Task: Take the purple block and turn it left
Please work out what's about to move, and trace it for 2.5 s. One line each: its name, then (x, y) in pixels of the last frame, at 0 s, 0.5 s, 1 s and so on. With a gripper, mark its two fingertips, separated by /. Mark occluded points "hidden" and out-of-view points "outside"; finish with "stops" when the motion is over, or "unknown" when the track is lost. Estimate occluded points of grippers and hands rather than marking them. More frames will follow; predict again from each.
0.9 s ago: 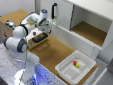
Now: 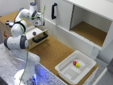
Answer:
gripper: (38, 24)/(32, 24) (36, 28)/(30, 27) (37, 32)/(31, 30) (38, 33)/(32, 31) (38, 33)/(32, 31) (37, 32)/(33, 31)

